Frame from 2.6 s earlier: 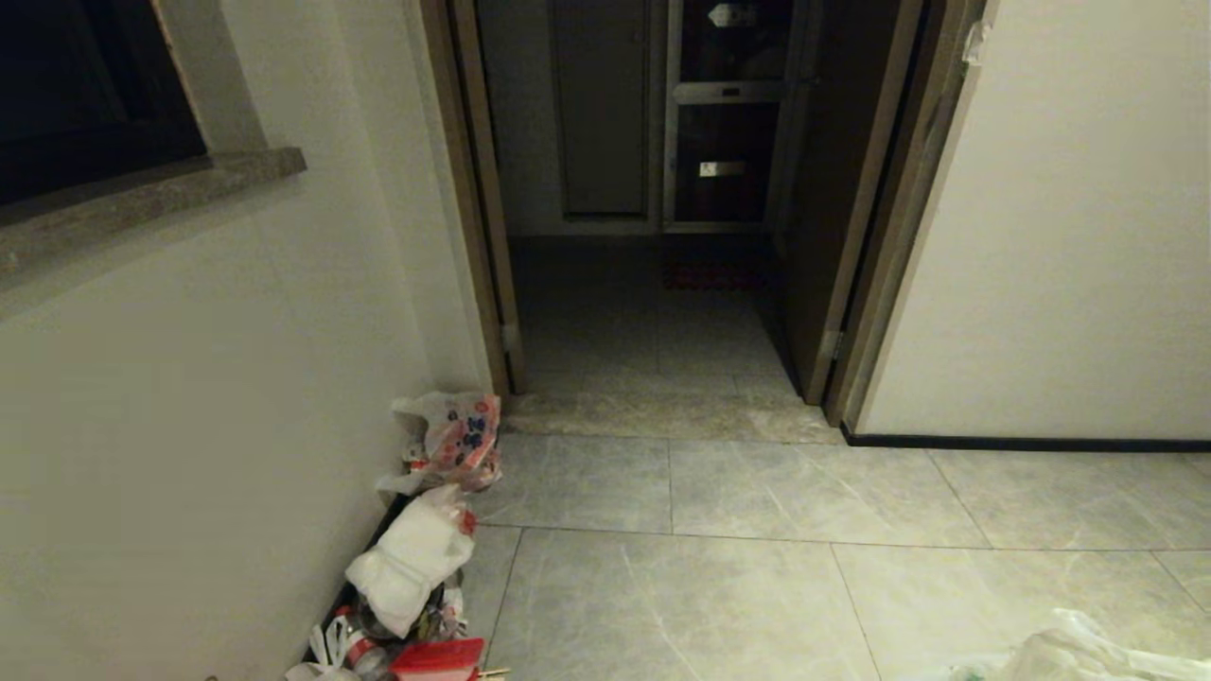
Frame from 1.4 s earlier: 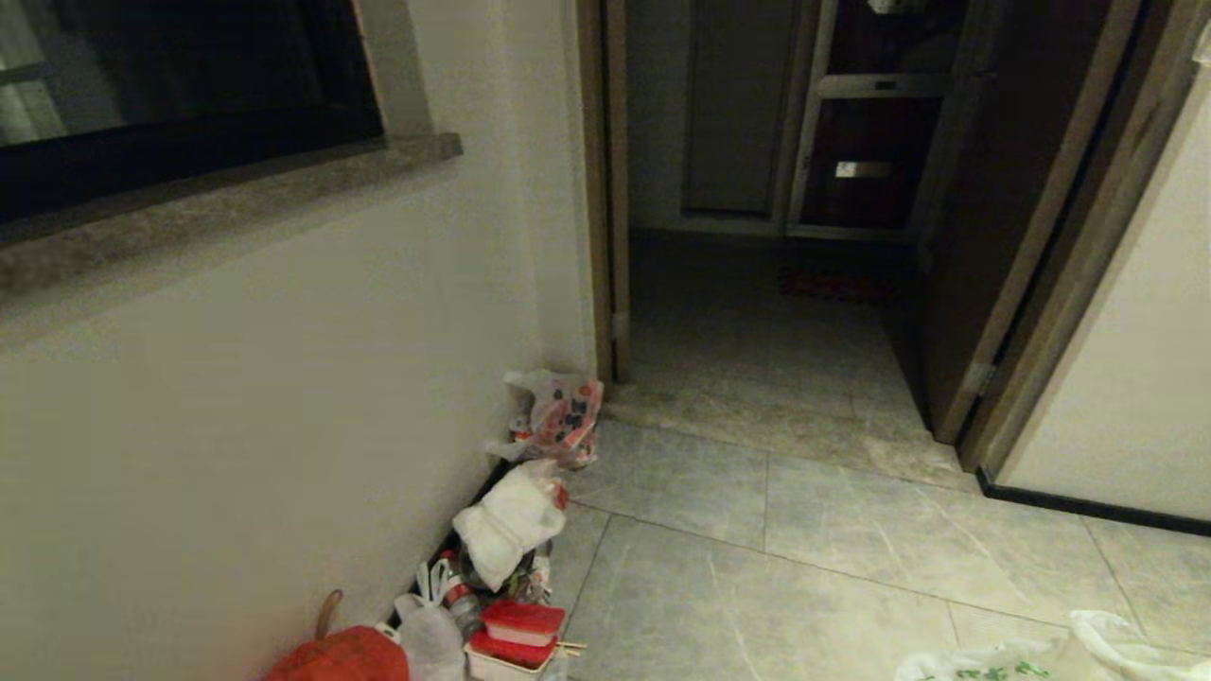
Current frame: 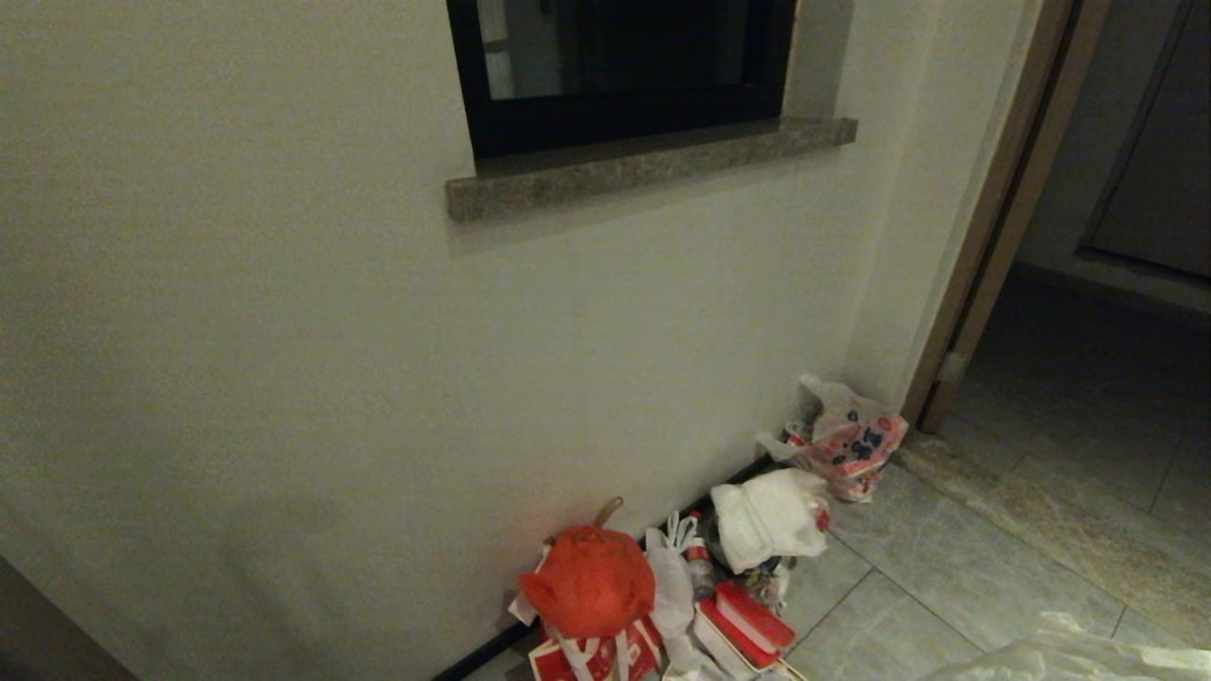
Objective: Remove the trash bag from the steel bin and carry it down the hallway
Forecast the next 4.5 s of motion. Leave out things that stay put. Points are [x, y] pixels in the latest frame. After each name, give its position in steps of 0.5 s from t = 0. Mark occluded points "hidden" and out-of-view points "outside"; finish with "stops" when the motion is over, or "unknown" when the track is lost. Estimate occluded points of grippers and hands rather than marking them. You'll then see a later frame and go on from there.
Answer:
white plastic trash bag with green print: [1063, 658] [1057, 658] [1054, 658] [1052, 658] [1050, 658] [1044, 657] [1038, 657] [1028, 649] [1033, 639] [1051, 639]

